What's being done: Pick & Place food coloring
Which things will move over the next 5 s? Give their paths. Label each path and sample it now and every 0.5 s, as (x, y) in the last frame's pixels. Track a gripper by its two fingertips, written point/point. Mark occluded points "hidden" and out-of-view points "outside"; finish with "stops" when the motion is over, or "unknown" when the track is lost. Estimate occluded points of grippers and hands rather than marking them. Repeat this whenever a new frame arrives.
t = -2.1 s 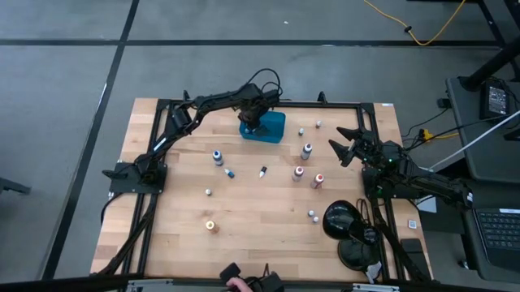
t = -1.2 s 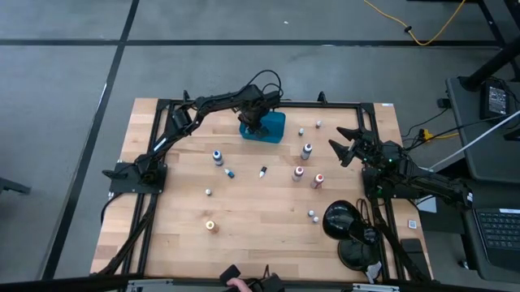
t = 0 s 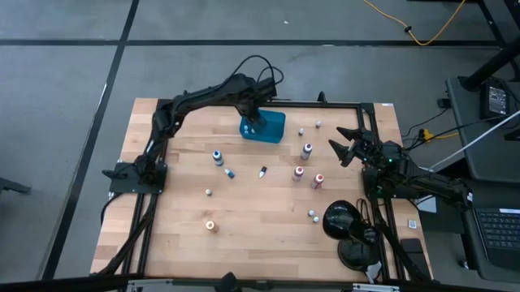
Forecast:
robot's left gripper: (247, 113)/(251, 119) (238, 127)/(243, 140) (237, 162)/(238, 176) (217, 178)/(219, 191) (209, 185)/(213, 197) (208, 186)/(212, 198) (209, 189)/(212, 198) (209, 189)/(211, 196) (209, 192)/(210, 195) (213, 181)/(214, 184) (219, 152)/(221, 155)

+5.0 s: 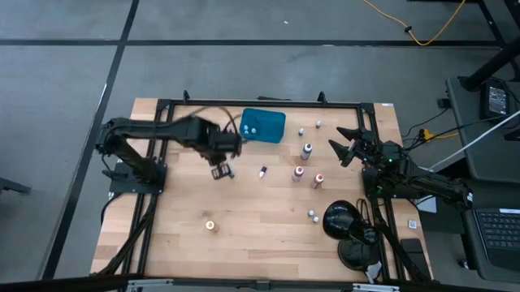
robot's left gripper: (219, 152)/(221, 155) (237, 124)/(239, 127) (255, 121)/(256, 124) (260, 129)/(261, 131) (257, 132)/(258, 134) (254, 129)/(255, 132) (251, 130)/(253, 132) (252, 129)/(253, 133) (252, 132)/(253, 135) (251, 129)/(253, 134) (252, 116)/(256, 126)

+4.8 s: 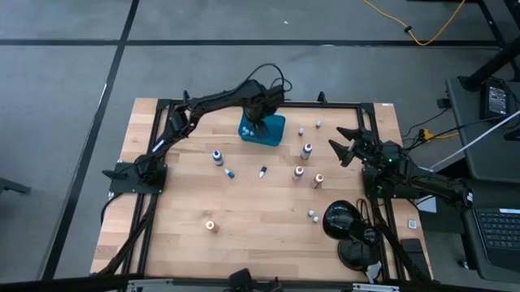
robot's left gripper: (253, 120)/(256, 128) (250, 125)/(254, 135) (244, 150)/(250, 158) (253, 160)/(261, 166) (254, 173)/(263, 179) (257, 178)/(265, 183) (250, 181)/(258, 185) (256, 178)/(264, 183) (257, 170)/(266, 175) (261, 168)/(269, 173) (263, 170)/(267, 173)

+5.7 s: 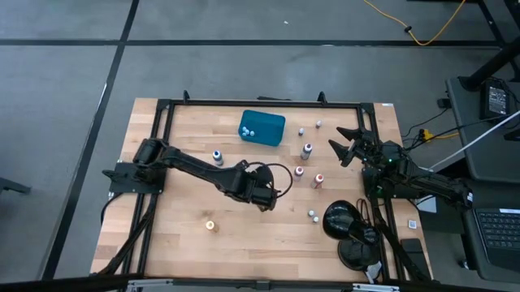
small black food coloring bottle: hidden hidden hidden (240, 133) (249, 126) stops
robot's left gripper: (261, 179)/(263, 181) (240, 161)/(242, 165) (237, 143)/(240, 145) (236, 136)/(239, 137) (254, 127)/(257, 128) (252, 125)/(255, 126) (250, 127)/(253, 128) stops

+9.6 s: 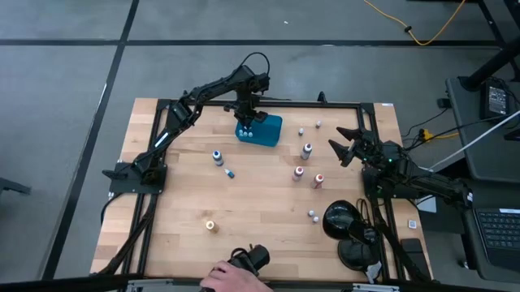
small black food coloring bottle: (245, 127) (246, 127) hidden hidden (249, 163) (246, 174) (243, 188) (240, 202) (242, 195) (243, 188) (242, 190)
robot's left gripper: (245, 128)/(247, 129) (246, 128)/(248, 129) (247, 118)/(249, 119) (247, 119)/(248, 120) (244, 153)/(245, 155) (237, 193)/(238, 196) (241, 198)/(241, 201) (236, 204)/(237, 206) (233, 197)/(234, 199) (237, 188)/(237, 190) (236, 189)/(236, 192)
robot's right gripper: (329, 140)/(337, 128) (329, 140)/(337, 128) (329, 140)/(337, 128) (329, 140)/(337, 128) (329, 140)/(337, 128) (329, 140)/(334, 132) (363, 151)/(348, 135) (341, 142)/(323, 118) (278, 181)/(267, 160) (254, 195)/(251, 172) (244, 199)/(243, 179)

